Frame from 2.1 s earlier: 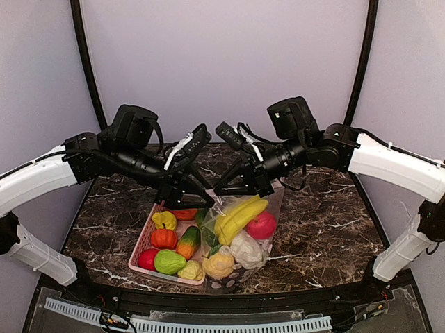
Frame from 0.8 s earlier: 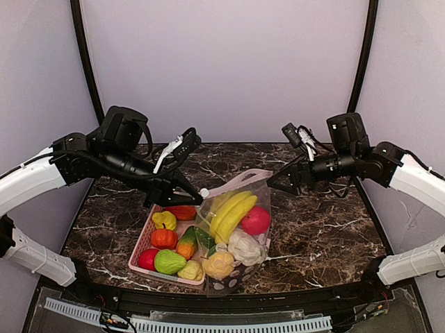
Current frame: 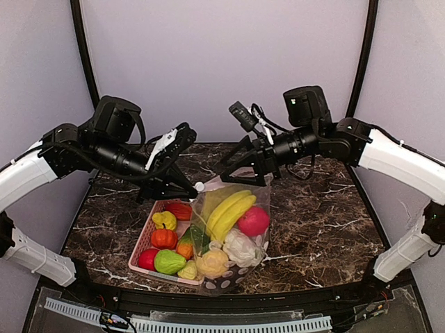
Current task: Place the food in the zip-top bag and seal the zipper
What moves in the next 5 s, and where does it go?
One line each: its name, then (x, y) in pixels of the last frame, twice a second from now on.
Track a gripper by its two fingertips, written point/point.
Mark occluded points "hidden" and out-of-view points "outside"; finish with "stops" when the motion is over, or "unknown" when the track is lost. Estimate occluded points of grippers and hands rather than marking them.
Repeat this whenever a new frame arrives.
white zipper slider: (200, 187) (199, 190) (197, 192) (196, 192) (199, 192) (203, 190) (210, 186) (214, 183) (217, 182) (209, 181) (203, 182)
left gripper: (197, 193)/(196, 196) (197, 196)/(196, 199) (197, 197)/(195, 201) (197, 198)/(195, 201) (199, 197)/(198, 200) (202, 195)/(200, 198) (203, 191)/(202, 195) (204, 188)/(203, 193) (205, 187)/(204, 190) (197, 187)/(195, 191) (191, 189)/(189, 194)
right gripper: (221, 162)/(222, 178) (205, 173)/(208, 188) (198, 184)/(201, 193) (197, 191)/(198, 195) (200, 190)/(201, 195) (203, 189)/(204, 193) (210, 185)/(211, 189) (214, 183)/(216, 187) (217, 181)/(218, 185) (235, 169)/(233, 180) (258, 162)/(253, 175)

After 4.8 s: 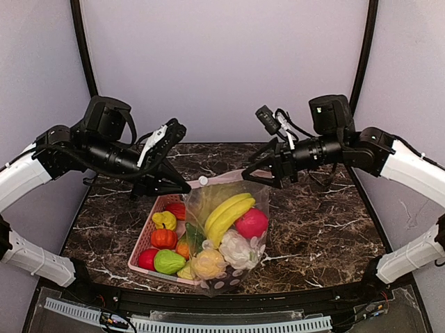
clear zip-top bag of toy food: (227, 232) (227, 234) (227, 234) (227, 234) (227, 234) (230, 223) (240, 197) (244, 213) (246, 219) (246, 222) (243, 224)
white zipper slider: (203, 180) (203, 185) (202, 185) (202, 185) (202, 185) (201, 184) (202, 180) (206, 181) (208, 187) stops
left gripper: (191, 188)/(189, 192) (191, 192)/(190, 196) (190, 194)/(188, 197) (190, 194)/(188, 197) (190, 194)/(188, 197) (189, 192)/(188, 196) (189, 187)/(188, 191) (194, 189)/(192, 192) (196, 195)/(194, 199) stops
right gripper: (248, 160)/(243, 176) (277, 166)/(274, 173) (279, 180)/(280, 184) (276, 181)/(277, 185) (274, 182)/(275, 186) (276, 171)/(277, 174) (287, 147)/(287, 151) (287, 160)/(287, 166) (263, 149)/(262, 166) (226, 162)/(228, 180) (212, 178)/(214, 191)

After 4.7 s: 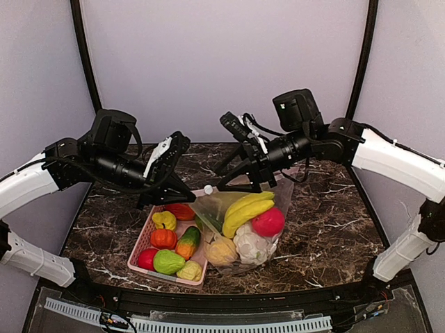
clear zip-top bag of toy food: (245, 222) (241, 225) (240, 227) (240, 228) (241, 230) (241, 233) (240, 233) (239, 234) (238, 233) (236, 230) (235, 227)
white zipper slider: (209, 189) (207, 191) (207, 193) (207, 194) (214, 193) (227, 191) (237, 189) (247, 187) (259, 183) (268, 176) (276, 171)
left gripper: (196, 197)/(195, 200) (196, 199)/(194, 202) (195, 200)/(194, 204) (196, 199)/(194, 204) (195, 199)/(194, 202) (193, 198)/(191, 202) (192, 198)/(191, 202) (192, 198)/(191, 202) (192, 196)/(191, 199) (192, 191)/(191, 195) (191, 188)/(189, 193)
right gripper: (215, 171)/(218, 189) (210, 184)/(212, 193) (207, 190)/(209, 196) (207, 191)/(209, 196) (214, 190)/(215, 195) (227, 189)/(229, 194) (237, 187)/(239, 191) (247, 185)/(248, 189) (259, 180)/(261, 185) (267, 174)/(269, 178) (275, 169)/(276, 173)

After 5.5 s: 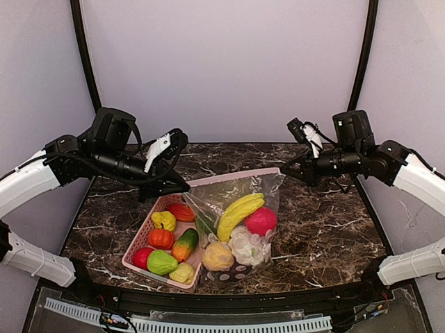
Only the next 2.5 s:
clear zip-top bag of toy food: (236, 225) (243, 217) (271, 198) stops
white zipper slider: (281, 170) (288, 165) (311, 154) (309, 162) stops
left gripper: (190, 187)/(188, 191) (185, 172)/(192, 197) (180, 173)/(181, 177) (150, 165)/(150, 169) (126, 168)/(125, 180) (106, 171)/(104, 189)
right gripper: (280, 168)/(282, 172) (286, 163)/(288, 167) (310, 152)/(311, 156) (308, 149)/(308, 162) (322, 160)/(323, 176) (334, 171)/(337, 188)

